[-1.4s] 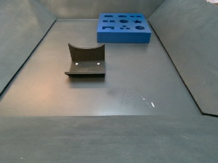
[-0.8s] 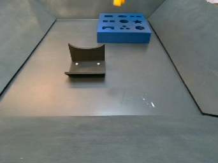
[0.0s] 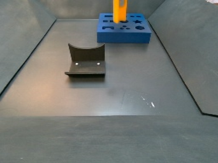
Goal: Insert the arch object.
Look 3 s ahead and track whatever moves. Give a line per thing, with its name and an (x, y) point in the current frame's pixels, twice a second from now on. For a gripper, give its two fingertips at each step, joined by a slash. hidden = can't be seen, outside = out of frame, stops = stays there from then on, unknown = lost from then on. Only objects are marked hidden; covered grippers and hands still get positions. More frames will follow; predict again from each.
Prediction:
orange arch peg: (120, 10) (120, 14) (118, 14) (115, 15) (111, 15) (108, 17) (107, 22)
robot gripper: (122, 5)/(119, 3) (121, 12)/(120, 9) (118, 12)/(118, 9) (115, 12)/(114, 10) (111, 13)/(111, 10) (108, 14)/(108, 12) (107, 21)/(107, 18)

